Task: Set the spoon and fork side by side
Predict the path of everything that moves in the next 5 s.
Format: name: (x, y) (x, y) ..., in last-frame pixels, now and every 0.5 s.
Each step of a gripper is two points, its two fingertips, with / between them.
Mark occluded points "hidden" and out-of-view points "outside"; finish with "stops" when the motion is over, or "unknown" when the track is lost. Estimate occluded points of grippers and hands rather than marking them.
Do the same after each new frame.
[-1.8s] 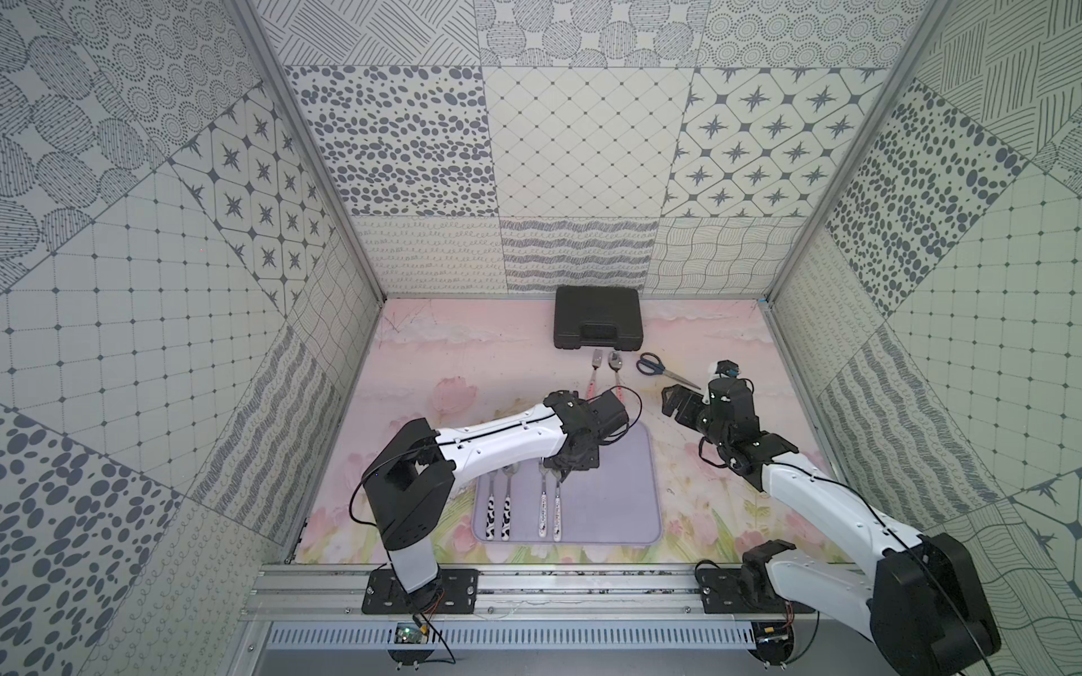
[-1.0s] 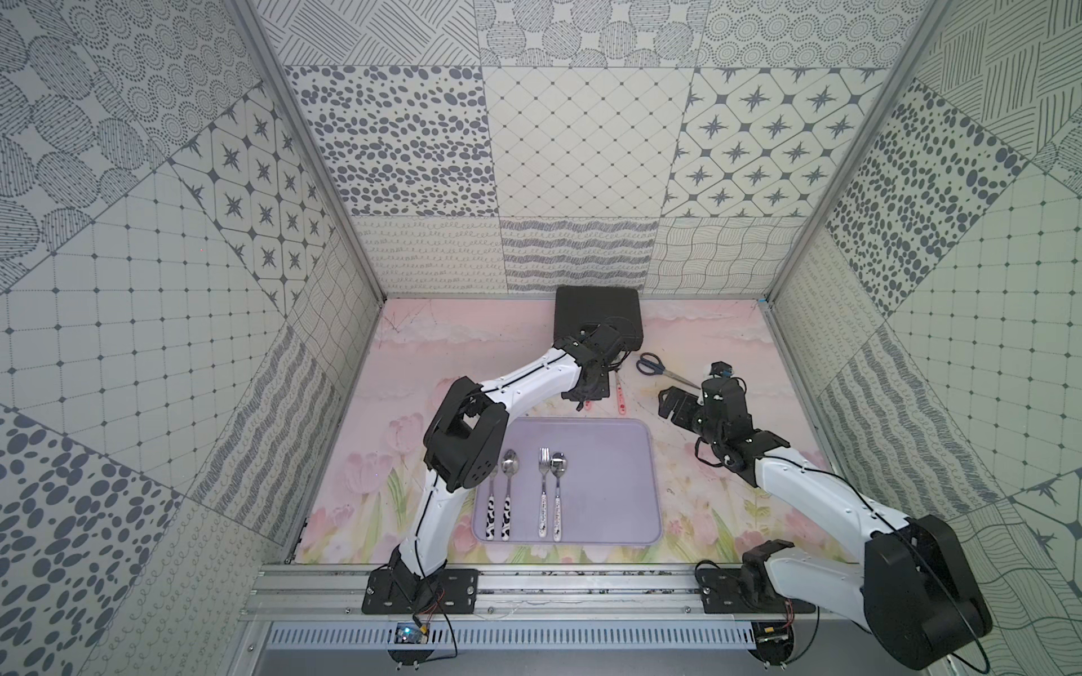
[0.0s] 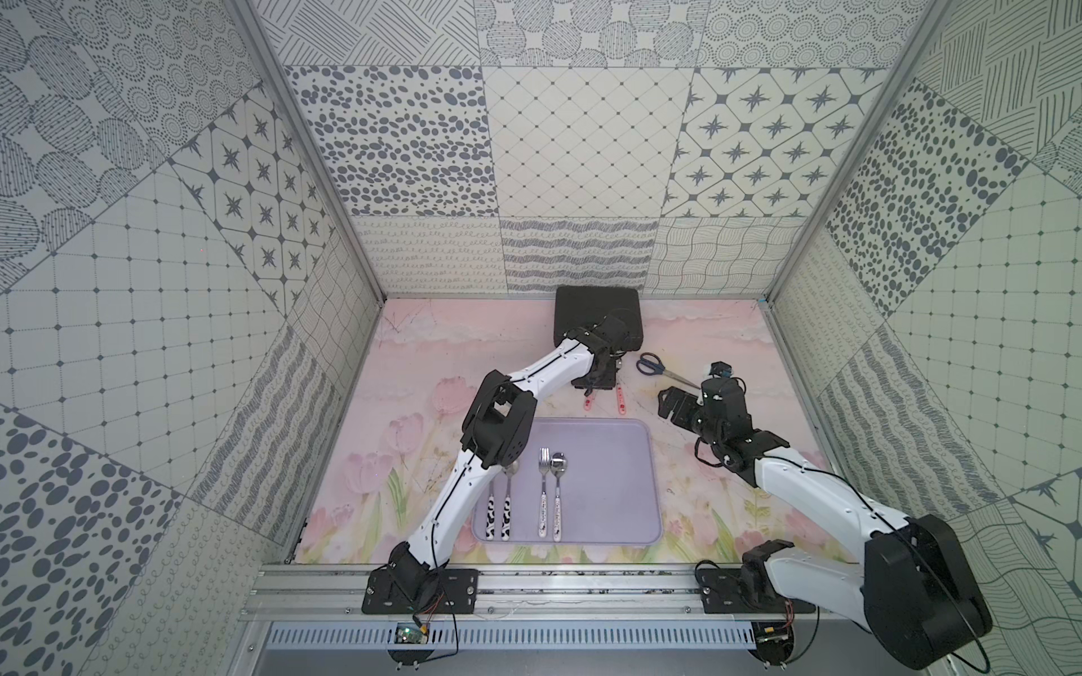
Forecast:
pink-handled fork: (592, 380) (592, 380) (592, 382) (587, 382) (582, 405) (586, 441) (592, 475) (592, 492) stops
robot's left gripper: (589, 380)/(605, 380) (590, 380)/(597, 380) (590, 382)/(592, 382) (583, 382)/(586, 382) (579, 404)/(582, 404) (588, 445)/(591, 445) (598, 479)/(601, 479) (594, 497)/(597, 497) (595, 498)/(598, 498) (590, 496)/(606, 497) (587, 474)/(613, 476)

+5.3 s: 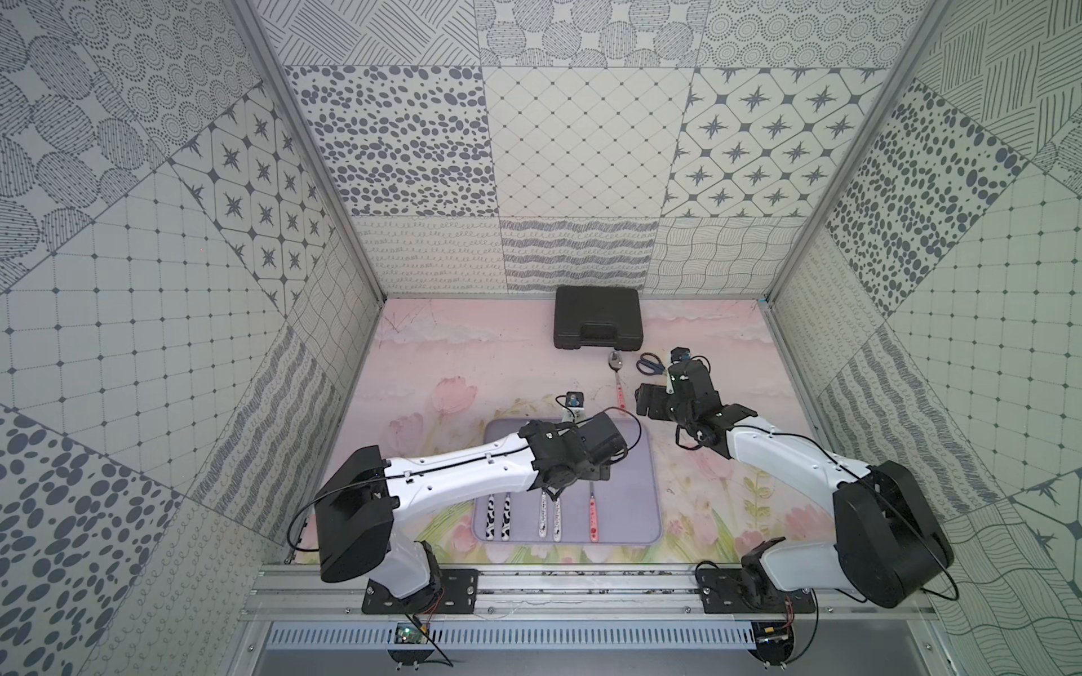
pink-handled spoon: (617, 382) (617, 382) (617, 382) (618, 382) (619, 380) (620, 374) (623, 391) (627, 427) (623, 458) (615, 483) (612, 492)
robot's left gripper: (560, 449)/(601, 452) (509, 426)/(552, 424) (489, 431)/(530, 426) stops
robot's right gripper: (636, 393)/(671, 397) (616, 387)/(648, 386) (612, 389)/(632, 387) (612, 391)/(624, 389) (615, 391)/(620, 390) (615, 389)/(621, 388) (619, 394)/(625, 394) (624, 431)/(631, 431) (622, 474)/(629, 474) (612, 494)/(618, 494) (609, 505)/(616, 505)

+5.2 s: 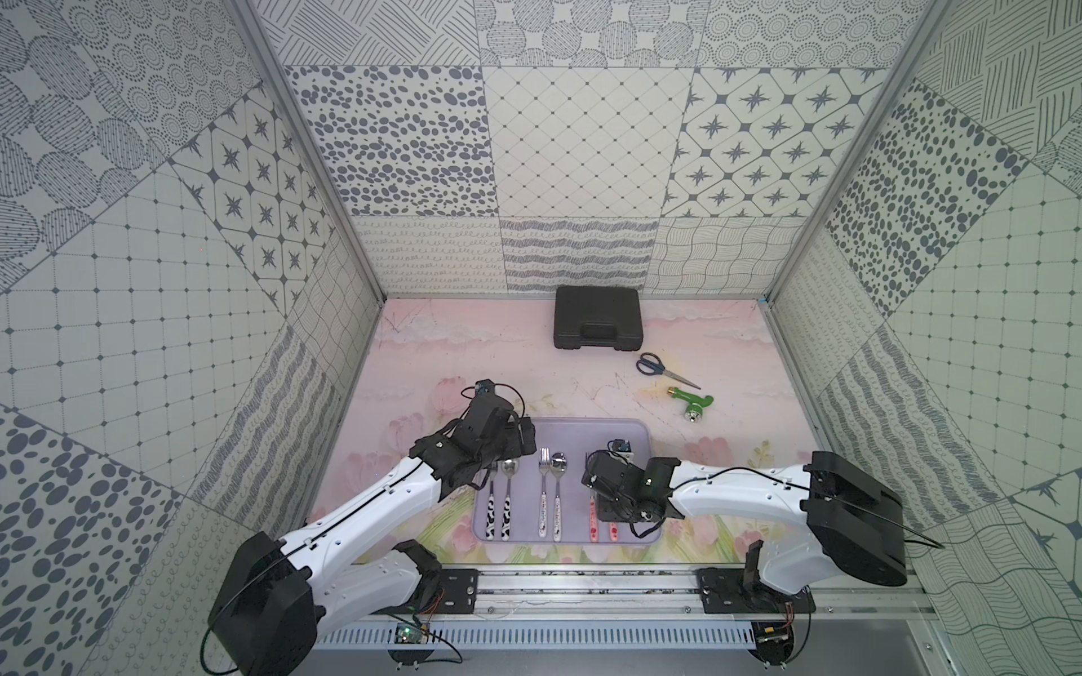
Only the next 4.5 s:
robot's left gripper: (492, 432)/(532, 425) (491, 432)/(531, 426) (492, 433)/(531, 427) (492, 434)/(532, 427) (491, 434)/(531, 427) (479, 431)/(520, 423) (453, 422)/(496, 412) (431, 410)/(473, 404) (431, 401)/(469, 398) (442, 395)/(479, 394)
robot's right gripper: (607, 507)/(614, 507) (604, 508)/(611, 508) (602, 508)/(608, 509) (601, 506)/(610, 507) (601, 495)/(623, 497) (643, 426)/(685, 435) (718, 403)/(761, 418) (716, 387)/(758, 399) (699, 381)/(739, 386) (698, 380)/(738, 385)

